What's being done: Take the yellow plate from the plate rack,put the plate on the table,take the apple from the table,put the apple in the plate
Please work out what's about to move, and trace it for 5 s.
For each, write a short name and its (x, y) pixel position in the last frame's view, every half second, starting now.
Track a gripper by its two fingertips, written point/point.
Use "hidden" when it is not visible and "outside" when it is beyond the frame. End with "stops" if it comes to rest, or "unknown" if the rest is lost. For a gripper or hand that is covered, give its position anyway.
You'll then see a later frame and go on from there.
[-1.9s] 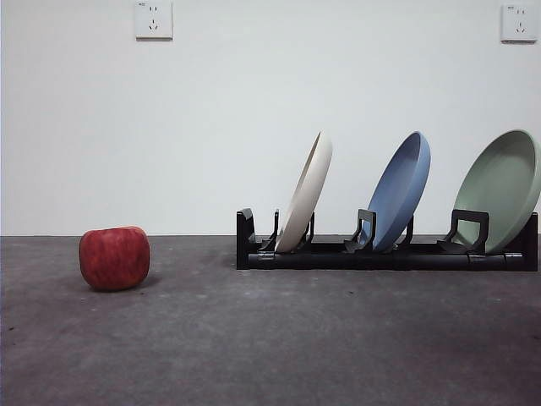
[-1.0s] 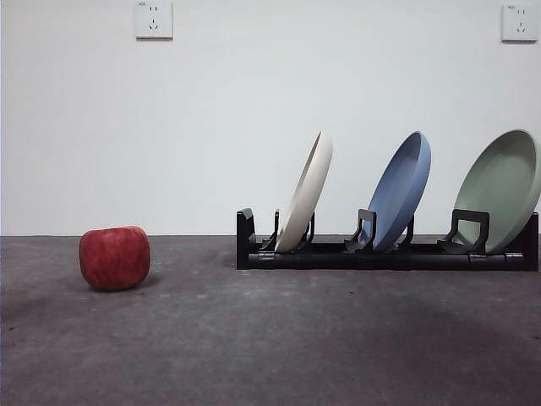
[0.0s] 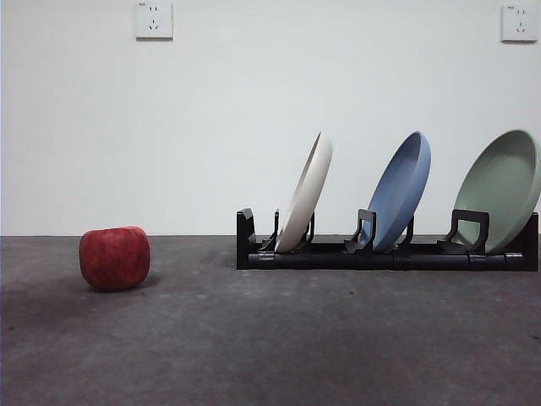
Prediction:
pale yellow plate: (304, 192) (304, 192) (304, 192) (304, 192) (304, 192) (304, 192) (304, 192) (304, 191) (302, 147) (260, 72) (252, 149)
left gripper: outside outside outside outside (238, 52)/(273, 8) (277, 126)/(317, 102) (295, 164)/(325, 153) (309, 179)/(326, 177) (312, 121)/(319, 121) outside (264, 181)/(264, 190)

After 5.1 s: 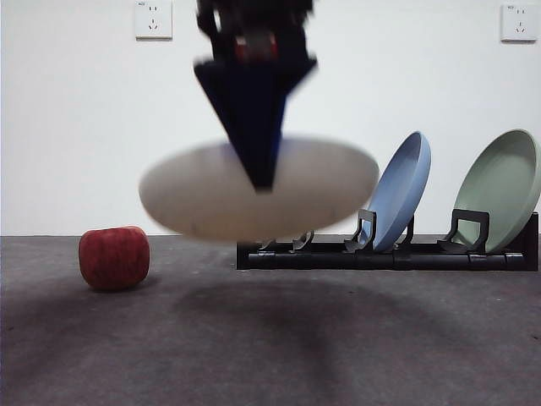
pale yellow plate: (259, 189) (245, 294) (256, 314) (260, 321) stops
red apple: (115, 258) (115, 258) (115, 258) (115, 258) (115, 258) (115, 258) (115, 258) (115, 258) (115, 258) (114, 258) (149, 185)
left gripper: (264, 181)/(264, 190) (250, 311)/(252, 327) (255, 315)/(290, 380) (253, 172)/(301, 200) outside outside outside outside outside outside outside
right gripper: outside outside outside outside outside (249, 1)/(304, 29) (129, 57)/(196, 108) (67, 187)/(143, 209) (74, 242)/(153, 251) (73, 264)/(149, 266) (109, 184)/(180, 191)

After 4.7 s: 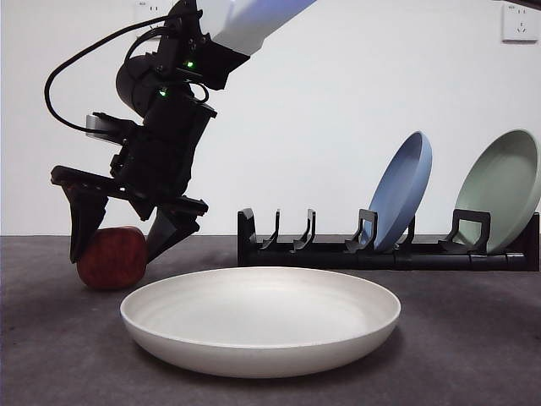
red apple: (112, 258) (172, 138) (233, 21) (299, 57) (301, 182) (292, 256) (288, 286) (290, 288) (285, 286) stops
right gripper: (73, 263)/(144, 263) (132, 134)/(203, 145) (189, 10)/(260, 31) (266, 79)/(345, 101) (257, 175)/(339, 192) (247, 252)/(332, 261) (242, 285)/(330, 287) (245, 293)/(336, 294) (260, 213)/(347, 237) (311, 107)/(389, 153) (418, 0)/(482, 58)

